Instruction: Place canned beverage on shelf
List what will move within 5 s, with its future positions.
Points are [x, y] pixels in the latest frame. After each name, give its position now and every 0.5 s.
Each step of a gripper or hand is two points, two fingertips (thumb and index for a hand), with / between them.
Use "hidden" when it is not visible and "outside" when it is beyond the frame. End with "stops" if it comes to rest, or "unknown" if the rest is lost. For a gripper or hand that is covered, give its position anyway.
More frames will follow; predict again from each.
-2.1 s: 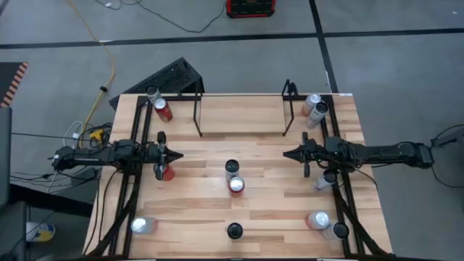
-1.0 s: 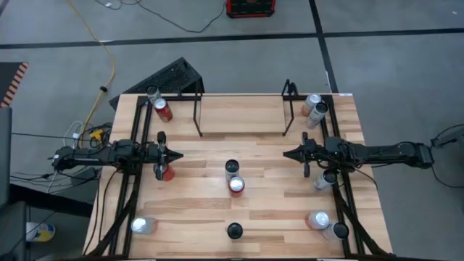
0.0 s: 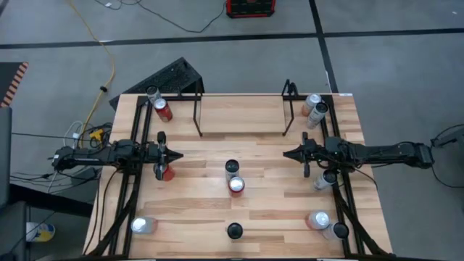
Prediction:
robot's left gripper: [184, 155]/[184, 155] [184, 155]/[184, 155] [182, 151]/[182, 151] [183, 136]/[183, 136] [185, 130]/[186, 134] [163, 138]/[169, 147] [159, 148]/[164, 159] [162, 158]/[164, 170] [162, 161]/[163, 173] [162, 159]/[163, 172] [164, 152]/[167, 164]
robot's right gripper: [283, 154]/[283, 154] [283, 154]/[283, 154] [284, 148]/[284, 148] [289, 123]/[289, 122] [269, 138]/[269, 129] [258, 148]/[258, 137] [257, 152]/[256, 141] stops

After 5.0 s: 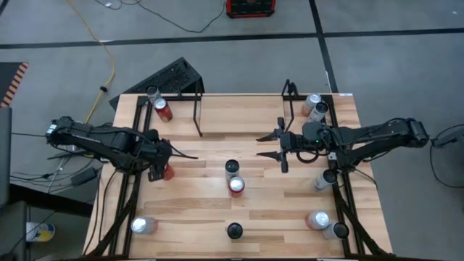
red soda can: [165, 172] [165, 172] [165, 171] [165, 171] [165, 171] hidden hidden hidden hidden hidden [180, 160]
robot's left gripper: [164, 152]/[167, 164] [168, 151]/[171, 164] [166, 145]/[174, 162] [158, 152]/[166, 169] [157, 154]/[166, 169] [158, 155]/[168, 171] [156, 163]/[166, 178] [162, 165]/[171, 180] [166, 163]/[173, 179] [165, 165]/[171, 176] [180, 156]/[186, 167]
robot's right gripper: [257, 153]/[256, 141] [257, 153]/[256, 141] [256, 151]/[256, 140] [256, 150]/[256, 139] [257, 151]/[256, 140] [257, 151]/[256, 140] [257, 149]/[257, 138] [256, 146]/[256, 135] stops

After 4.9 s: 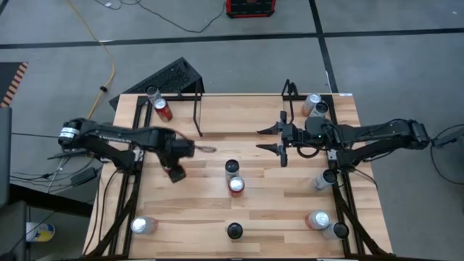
red soda can: [171, 165] [215, 140] [220, 112] [218, 111] [218, 110] [218, 111] [218, 112] [217, 111] stops
human hand: outside outside outside [206, 251]/[196, 253] [207, 250]/[197, 252] [209, 249]/[197, 250] [206, 250]/[196, 249] [203, 249]/[195, 248] [206, 249]/[197, 247] [215, 254]/[206, 250] outside
robot's left gripper: [173, 162]/[179, 173] [211, 127]/[216, 139] [219, 103]/[223, 115] [216, 102]/[220, 113] [216, 103]/[221, 114] [216, 102]/[222, 116] [216, 102]/[222, 116] [216, 100]/[224, 115] [214, 96]/[220, 111] [224, 94]/[227, 111] [232, 88]/[236, 107]

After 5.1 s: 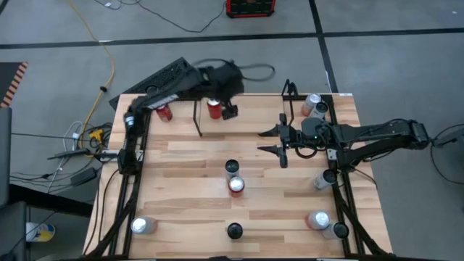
robot's left gripper: [229, 84]/[235, 103] [197, 88]/[205, 105] [175, 80]/[187, 100] [159, 98]/[173, 118] [164, 109]/[176, 127] [168, 113]/[179, 130] stops
robot's right gripper: [258, 147]/[258, 136] [256, 146]/[257, 136] [240, 131]/[241, 127] [224, 118]/[224, 118] [217, 116]/[217, 116] [223, 111]/[223, 111] [223, 104]/[223, 104] [218, 108]/[218, 108] [213, 116]/[213, 116] [210, 115]/[210, 115] [211, 107]/[211, 107]

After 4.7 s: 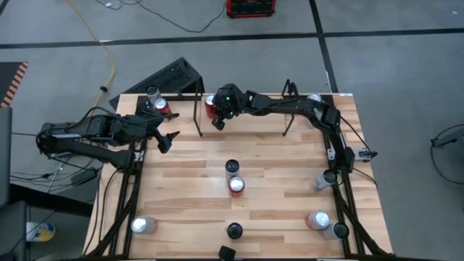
red soda can: [212, 107] [212, 103] [213, 101] [213, 99] stops
robot's left gripper: [169, 113]/[180, 130] [169, 113]/[180, 130] [169, 114]/[180, 130] [169, 113]/[180, 130] [169, 114]/[180, 130] [169, 114]/[180, 130] [169, 114]/[180, 130] [170, 121]/[181, 137] [174, 119]/[185, 136] [185, 132]/[192, 149] [190, 140]/[196, 157]
robot's right gripper: [211, 111]/[211, 111] [211, 105]/[211, 105] [211, 103]/[211, 103] [215, 103]/[215, 103] [215, 99]/[215, 99] [215, 97]/[215, 97] [214, 101]/[214, 101] [250, 103]/[250, 103] [292, 90]/[292, 90] [278, 107]/[279, 106] [283, 137]/[284, 135]

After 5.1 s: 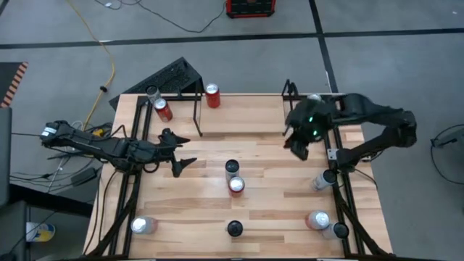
silver and orange can: [317, 220] [317, 220] [317, 220] [317, 220] [317, 220] [317, 220] [317, 220] [317, 220] [315, 220] [314, 220] [300, 205]
robot's left gripper: [191, 140]/[197, 157] [194, 138]/[198, 157] [195, 134]/[199, 153] [196, 132]/[200, 149] stops
robot's right gripper: [284, 148]/[285, 146] [293, 205]/[296, 200] [305, 231]/[315, 219] [318, 223]/[329, 209] [319, 225]/[330, 213] [320, 225]/[331, 213] [317, 227]/[329, 216] [320, 226]/[332, 215] [313, 227]/[325, 216] [310, 225]/[321, 215] [299, 212]/[308, 201]

